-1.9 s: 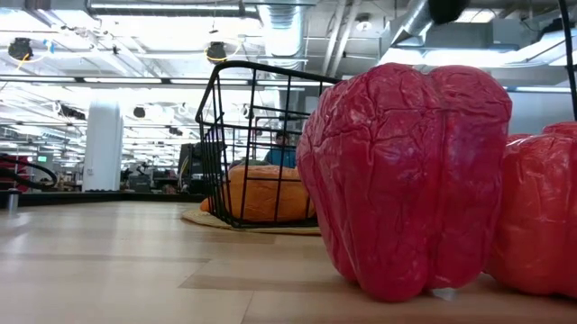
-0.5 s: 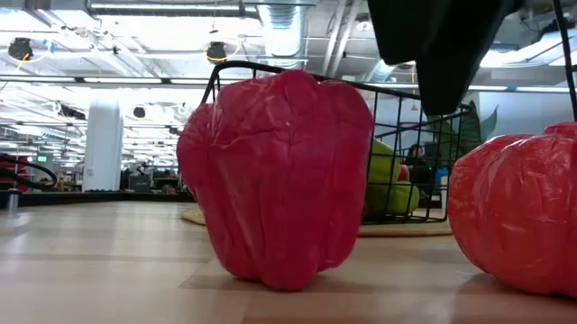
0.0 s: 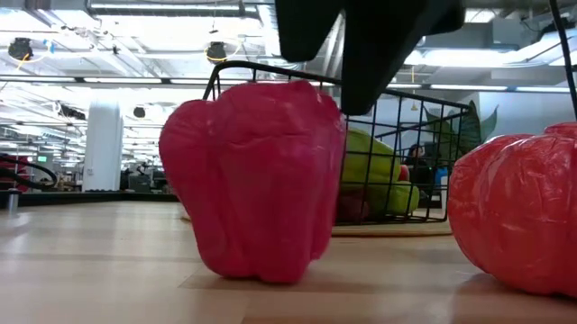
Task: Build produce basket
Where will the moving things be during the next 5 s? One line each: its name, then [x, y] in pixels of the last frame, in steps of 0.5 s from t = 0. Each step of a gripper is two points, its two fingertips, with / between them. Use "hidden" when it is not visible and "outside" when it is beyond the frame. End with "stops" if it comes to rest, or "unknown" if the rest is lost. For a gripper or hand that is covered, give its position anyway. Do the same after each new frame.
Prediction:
red bell pepper: [256, 178] [255, 178] [250, 178] [245, 178] [239, 178] [208, 178] [81, 183] [16, 202] [9, 207] stops
robot's right gripper: [301, 126]/[360, 159] [292, 141]/[346, 162] [244, 141]/[298, 162] [257, 147]/[311, 169] [244, 145]/[293, 166] [255, 176]/[290, 186] [280, 275]/[281, 275] [270, 228]/[270, 228] [336, 103]/[336, 103] outside outside

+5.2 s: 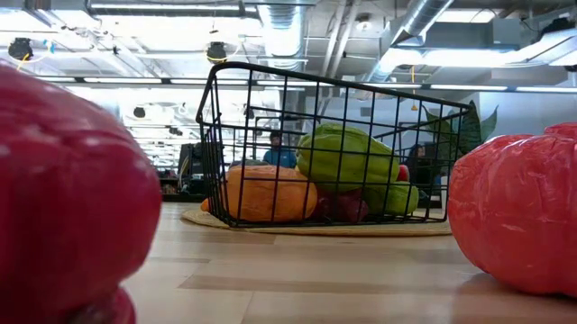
red bell pepper: [9, 207] [9, 207] [9, 207] [9, 207] [9, 207] [9, 207] [9, 207] [18, 201] [41, 184] [105, 173] [151, 167]
robot's left gripper: outside outside outside outside outside outside [15, 60]/outside [50, 93]/outside outside outside outside

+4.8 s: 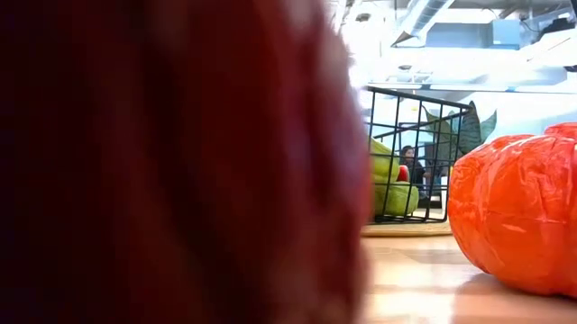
red bell pepper: [144, 167] [162, 167] [126, 189] [106, 209] stops
black wire basket: [330, 151] [330, 151] [330, 151] [330, 151] [330, 151] [331, 151] [330, 151] [328, 151] [324, 148] [315, 133] [306, 118]
large green pepper: [347, 158] [347, 158] [347, 158] [347, 158] [347, 158] [349, 158] [347, 158] [344, 158] [337, 156] [315, 143] [293, 129]
purple grapes: hidden hidden [339, 205] [339, 205] [339, 205] [340, 205] [339, 205] [336, 205] [330, 204] [315, 197] [299, 190]
small green fruit: [391, 198] [391, 198] [391, 198] [391, 198] [391, 198] [393, 198] [393, 198] [392, 199] [391, 197] [390, 185] [388, 173]
robot's left gripper: outside outside [92, 22]/[88, 19] [127, 40]/[126, 40] [157, 72]/[127, 45] [219, 106]/[153, 38] [234, 121]/[202, 41] [227, 131]/[270, 69] [218, 132]/[252, 64] [221, 123]/[197, 30] [82, 146]/[134, 89]

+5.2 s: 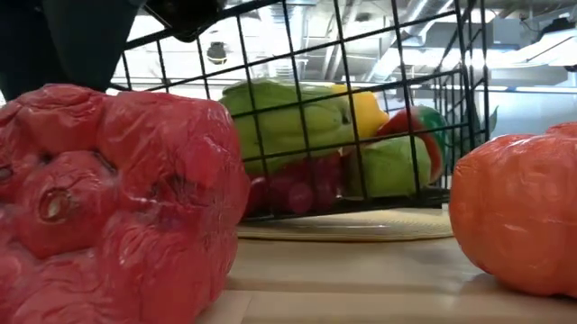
black wire basket: [302, 112] [337, 115] [373, 117] [407, 123] [434, 146] [445, 155] [445, 155] [437, 155] [397, 159] [382, 161] [376, 161]
orange fruit: hidden hidden hidden [332, 187] [359, 192] [370, 194] [370, 194] [362, 193] [325, 193] [317, 193] [314, 193]
large green pepper: [284, 124] [322, 126] [359, 129] [398, 133] [439, 146] [455, 151] [455, 151] [446, 152] [398, 157] [387, 158] [383, 158]
purple grapes: [293, 187] [330, 182] [367, 177] [402, 177] [427, 195] [437, 202] [437, 202] [431, 202] [388, 201] [377, 200] [373, 200]
small green fruit: [388, 168] [416, 161] [444, 154] [467, 148] hidden hidden hidden hidden [439, 196] [428, 196] [424, 196]
round woven mat: [338, 225] [354, 222] [370, 219] [383, 217] [385, 217] [385, 217] [385, 217] [385, 217] [361, 214] [355, 214] [353, 213]
robot's left gripper: [43, 148]/[90, 104] [242, 155]/[300, 113] [267, 155]/[319, 115] [269, 155]/[318, 115] [315, 80]/[358, 26] [263, 62]/[302, 13] [248, 61]/[285, 20] [249, 62]/[285, 21] [235, 65]/[267, 29] [208, 54]/[218, 13] outside
robot's right gripper: outside outside outside outside outside outside outside outside [513, 161]/[516, 159] [537, 127]/[537, 127] outside

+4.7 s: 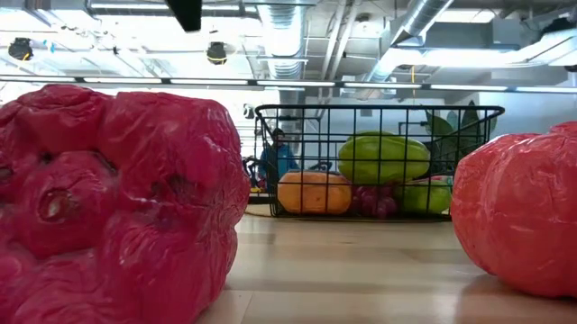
red bell pepper: [106, 209] [106, 209] [106, 209] [106, 209] [159, 148] [212, 86] [264, 25] [270, 1] [302, 54] [305, 93] [308, 133]
robot's left gripper: [192, 32]/outside [133, 1]/outside [81, 83]/outside [144, 112]/[209, 38] [113, 223]/[250, 162] [107, 296]/[240, 267] [260, 89]/[341, 38] [276, 7]/outside [305, 67]/[321, 55] [306, 124]/[319, 117] [312, 152]/[326, 145]

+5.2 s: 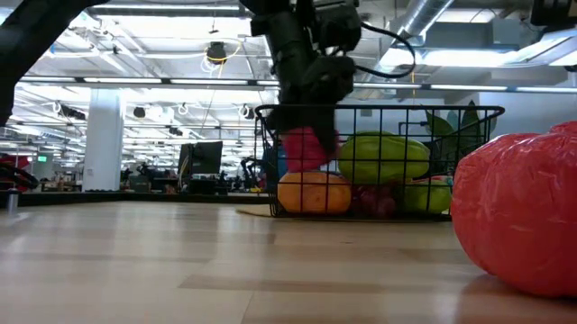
red bell pepper: [309, 148] [317, 148] [322, 150] stops
large green pepper: [383, 158] [390, 158] [397, 157] [405, 157] stops
robot's left gripper: [313, 160]/[328, 152] [316, 163]/[343, 148] [328, 119]/[350, 80] [329, 24]/outside outside outside outside outside stops
robot's right gripper: outside outside outside outside outside outside outside [545, 86]/[529, 143] [568, 108]/[541, 160] [541, 132]/[528, 178] [543, 127]/[521, 177]

